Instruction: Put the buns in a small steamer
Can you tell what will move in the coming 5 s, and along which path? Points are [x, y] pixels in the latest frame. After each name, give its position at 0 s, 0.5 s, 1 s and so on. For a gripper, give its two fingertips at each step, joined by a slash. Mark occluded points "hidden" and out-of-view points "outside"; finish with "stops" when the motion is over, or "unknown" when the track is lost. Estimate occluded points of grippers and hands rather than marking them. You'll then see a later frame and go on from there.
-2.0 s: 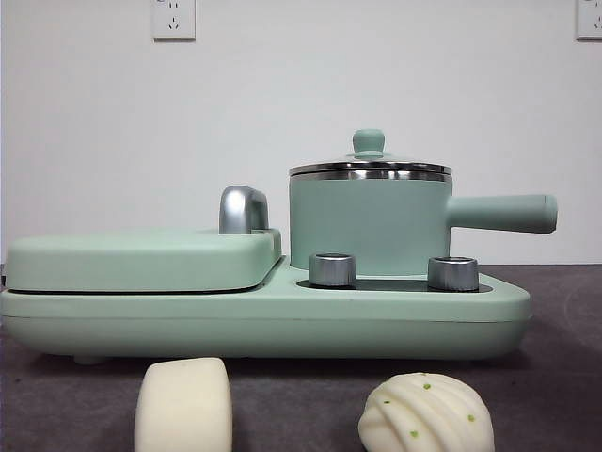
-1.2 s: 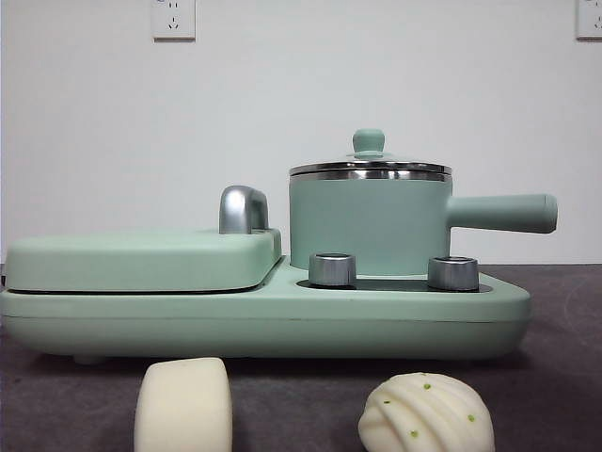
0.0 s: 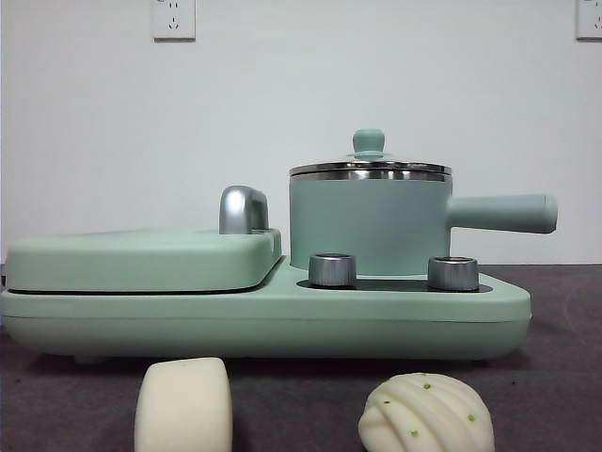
glass pot lid with green knob: [370, 158] [370, 158] [370, 158] [370, 158] [370, 158] [370, 158] [370, 158] [370, 158] [370, 158] [359, 132] [302, 101]
left gripper: outside outside outside [72, 12]/[115, 0] [176, 45]/[226, 0] [256, 78]/[313, 27] [313, 121]/[372, 87] [345, 150]/[394, 130] [356, 153]/[389, 143] [345, 122]/[372, 115] [288, 87]/[314, 81]

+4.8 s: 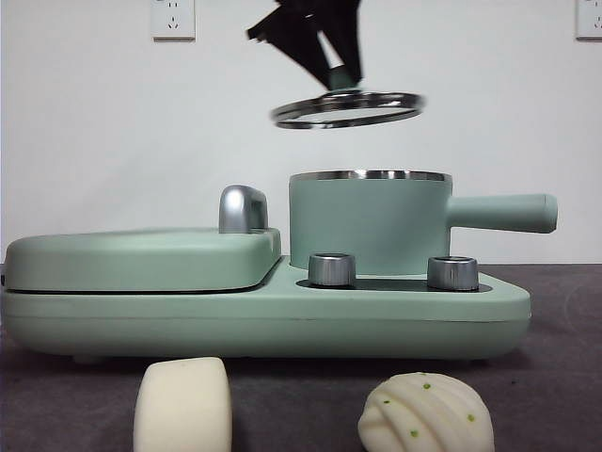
glass pot lid with green knob: [347, 104] [247, 98] [200, 97] [187, 98] stops
plain rectangular white bun: [183, 410] [183, 410] [187, 408] [222, 280] [318, 157] hidden hidden hidden hidden hidden hidden
twisted bun with green specks: [427, 418] [427, 418] [427, 418] [427, 418] [427, 418] [427, 418] [427, 418] [427, 418] [427, 418] [425, 404] [405, 270]
left gripper: [332, 89]/[358, 82] [234, 85]/[261, 79] [188, 84]/[214, 79] [175, 85]/[201, 81] stops
right gripper: outside [185, 187]/[319, 246] [152, 334]/[281, 349] [180, 285]/[268, 275] [295, 157]/[342, 151] [330, 172]/[378, 174] [332, 140]/[392, 154] [368, 53]/[442, 92] [401, 281]/[495, 281] [356, 425]/[453, 396] [357, 272]/[431, 256]

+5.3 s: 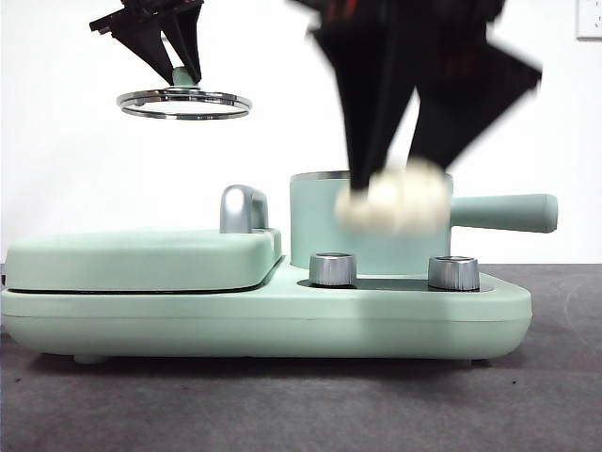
glass pot lid with green knob: [184, 99] [185, 98] [185, 98] [186, 98] [186, 98] [236, 92] [313, 78] [352, 107] [362, 140] [369, 150] [371, 155]
twisted bun with green specks: [395, 199] [407, 130] hidden hidden hidden hidden hidden hidden hidden hidden hidden
left gripper: [173, 86]/[199, 81] [174, 86]/[199, 81] [174, 86]/[199, 81] [174, 86]/[200, 81] [175, 86]/[201, 80] [224, 77]/[249, 72] [296, 59]/[325, 52] [334, 89]/[365, 82] [344, 124]/[375, 117] [352, 137]/[382, 129] [354, 145]/[384, 138]
right gripper: [358, 191]/[420, 181] [387, 129]/[425, 122] [384, 191]/[412, 189] [387, 166]/[432, 167] [402, 103]/[472, 110] outside outside outside outside outside outside

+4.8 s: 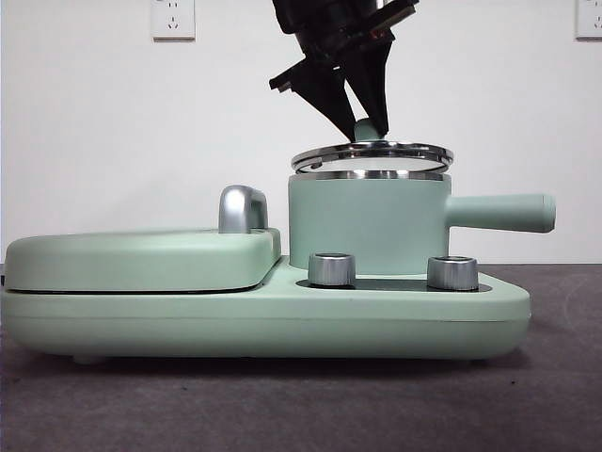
left gripper: [355, 142]/[385, 135] [354, 149]/[383, 142] [339, 158]/[388, 145] [283, 75]/[341, 39] [113, 25]/[160, 0] outside outside outside outside outside outside

